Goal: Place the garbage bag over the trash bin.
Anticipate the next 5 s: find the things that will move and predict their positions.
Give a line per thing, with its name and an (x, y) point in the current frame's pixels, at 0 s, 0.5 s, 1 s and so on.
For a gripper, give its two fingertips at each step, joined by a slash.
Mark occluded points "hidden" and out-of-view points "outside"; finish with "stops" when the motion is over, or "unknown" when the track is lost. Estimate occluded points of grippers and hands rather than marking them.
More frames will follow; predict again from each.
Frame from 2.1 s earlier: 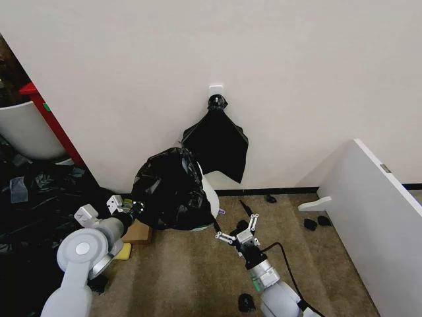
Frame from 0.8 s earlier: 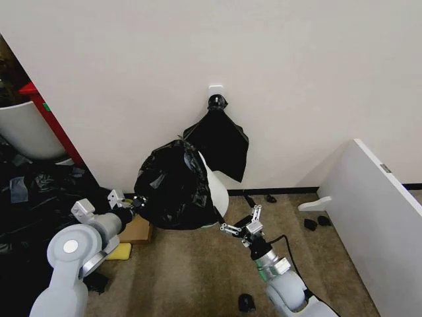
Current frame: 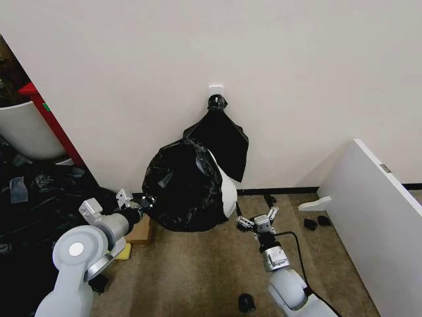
black garbage bag: (184, 186) (189, 190) (186, 191) (189, 191) (192, 189) (191, 188) (191, 186) (190, 184) (191, 197) (197, 225) (203, 231)
white trash bin: (191, 187) (193, 191) (187, 192) (189, 191) (189, 191) (188, 189) (187, 187) (186, 185) (190, 196) (198, 219) (205, 226)
robot's left gripper: (159, 196)/(160, 196) (162, 195)/(163, 195) (157, 193)/(157, 193) (158, 193)/(158, 192) (159, 192)/(159, 192) (158, 192)/(158, 192) (160, 192)/(160, 192) (152, 182)/(152, 182) (161, 185)/(162, 185) (173, 201)/(173, 201) (177, 203)/(177, 203)
robot's right gripper: (262, 195)/(238, 203) (268, 178)/(241, 186) (249, 182)/(220, 197) (245, 181)/(224, 191) (236, 186)/(231, 188) (234, 185)/(234, 185) (241, 190)/(241, 190) (250, 204)/(243, 211) (279, 162)/(259, 166) (257, 185)/(239, 202) (257, 191)/(239, 208)

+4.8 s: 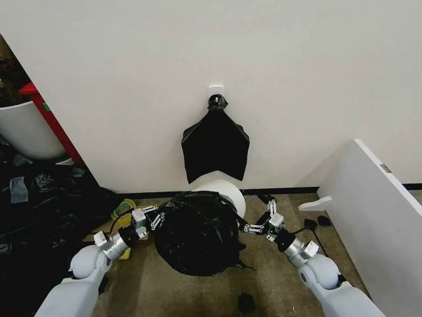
black garbage bag: (198, 233) (210, 229) (223, 225) (233, 221) (235, 220) (236, 219) (235, 215) (233, 211) (236, 210) (234, 212) (236, 214)
white trash bin: (200, 227) (212, 225) (223, 223) (232, 221) (233, 219) (234, 216) (233, 212) (231, 208) (234, 207) (232, 209) (234, 211)
robot's left gripper: (175, 202)/(175, 202) (175, 198)/(175, 198) (185, 197)/(186, 197) (201, 203)/(201, 203) (202, 201)/(202, 201) (202, 200)/(203, 201) (202, 198)/(202, 198) (199, 192)/(199, 192) stops
robot's right gripper: (253, 194)/(235, 212) (264, 177)/(243, 192) (257, 178)/(229, 189) (239, 209)/(224, 214) (230, 207)/(229, 207) (239, 194)/(238, 194) (224, 218)/(224, 218) (231, 221)/(231, 221) (241, 209)/(241, 209) (220, 214)/(220, 214) (228, 235)/(228, 235)

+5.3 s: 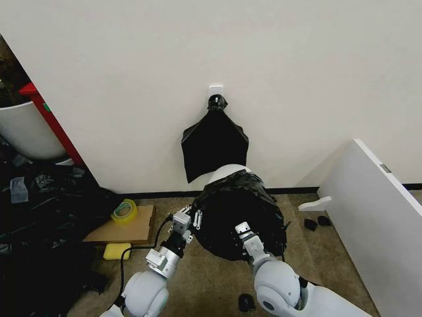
black garbage bag: (240, 215) (232, 212) (211, 207) (215, 236) (220, 244) (224, 244) stops
white trash bin: (238, 211) (230, 209) (208, 207) (213, 236) (218, 245) stops
robot's left gripper: (201, 194)/(201, 194) (197, 194)/(197, 194) (177, 197)/(177, 197) (191, 237)/(191, 237) (178, 241)/(183, 239) (155, 231)/(177, 225) (123, 179)/(154, 178) (133, 185)/(163, 185) (145, 198)/(174, 198) (145, 200)/(174, 201) (143, 191)/(173, 191)
robot's right gripper: (241, 230)/(241, 230) (229, 226)/(228, 227) (205, 199)/(191, 214) (265, 173)/(233, 183) (283, 180)/(249, 183) (323, 186)/(287, 182) (344, 197)/(306, 191) (324, 194)/(288, 193) (319, 192)/(285, 191) (321, 194)/(287, 192) (315, 192)/(282, 190)

